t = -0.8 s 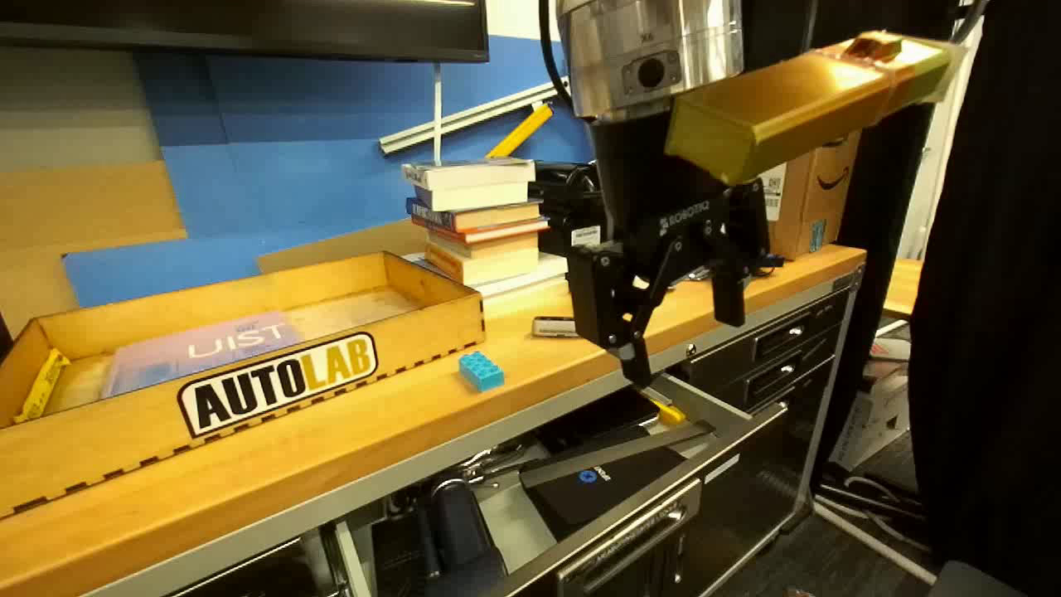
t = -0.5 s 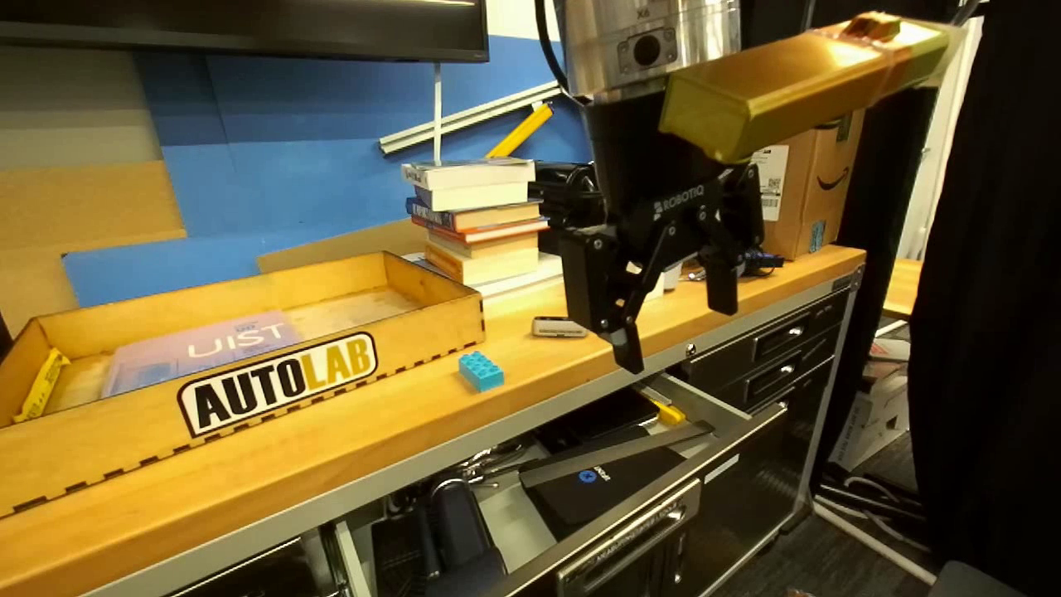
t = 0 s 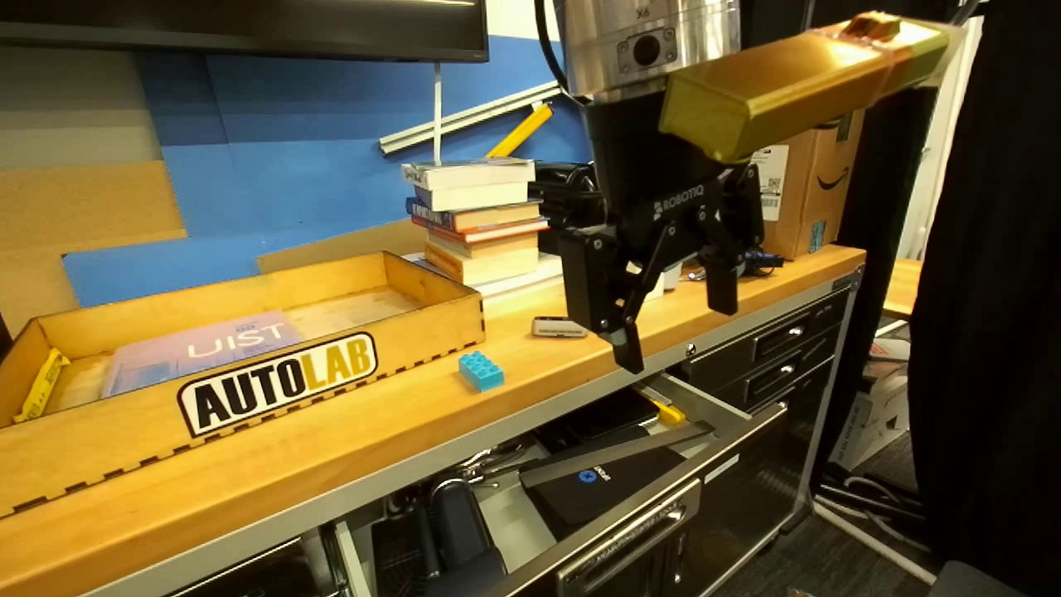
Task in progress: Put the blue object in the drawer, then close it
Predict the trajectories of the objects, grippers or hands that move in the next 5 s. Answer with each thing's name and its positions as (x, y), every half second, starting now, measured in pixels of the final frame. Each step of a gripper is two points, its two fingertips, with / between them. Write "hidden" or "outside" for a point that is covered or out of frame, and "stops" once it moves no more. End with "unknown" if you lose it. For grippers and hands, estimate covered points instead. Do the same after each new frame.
blue toy brick: (481, 371) (481, 371) (481, 371) (481, 371) (485, 369) (493, 366) (522, 381) (584, 444) (603, 483) stops
gripper: (720, 312)/(635, 365) (665, 293)/(602, 341) (570, 297)/(525, 333) (506, 335)/(461, 363) (499, 362)/(455, 387) (508, 371)/(486, 383) (523, 377)/(509, 386) (598, 447)/(586, 461) (621, 473)/(593, 508) (635, 469)/(590, 518) (709, 519)/(658, 575)

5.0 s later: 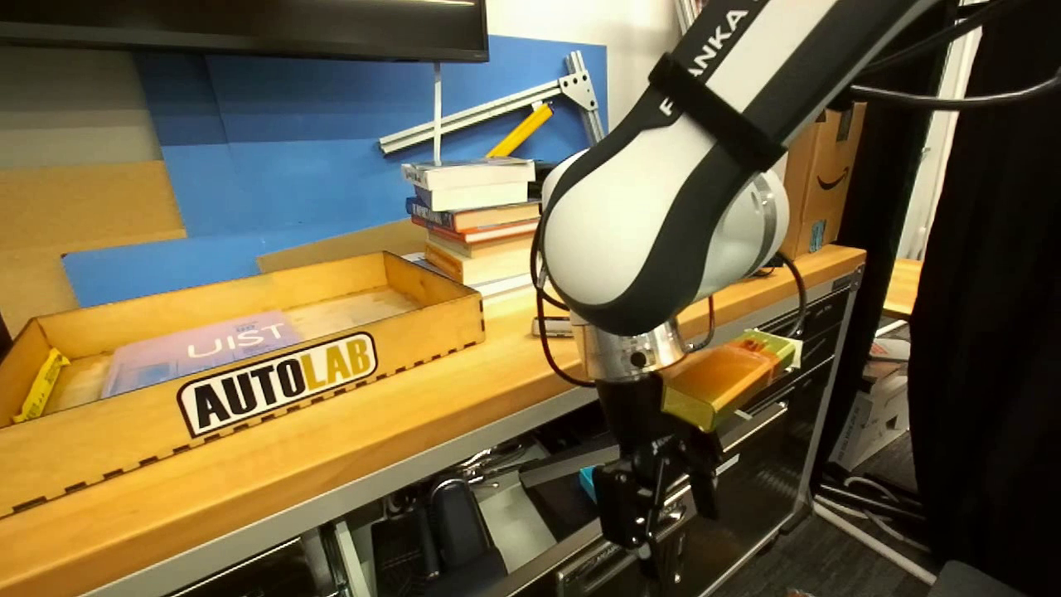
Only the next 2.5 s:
blue toy brick: (605, 488) (605, 488) (578, 463) (559, 446) hidden hidden
black metal drawer with silver handle: (567, 507) (567, 507) (545, 497) (521, 485) (502, 474) (502, 474)
gripper: (709, 519)/(658, 575) (731, 556)/outside (685, 551)/(613, 575) (646, 480)/(577, 486) (643, 453)/(578, 457) (629, 444)/(562, 454)

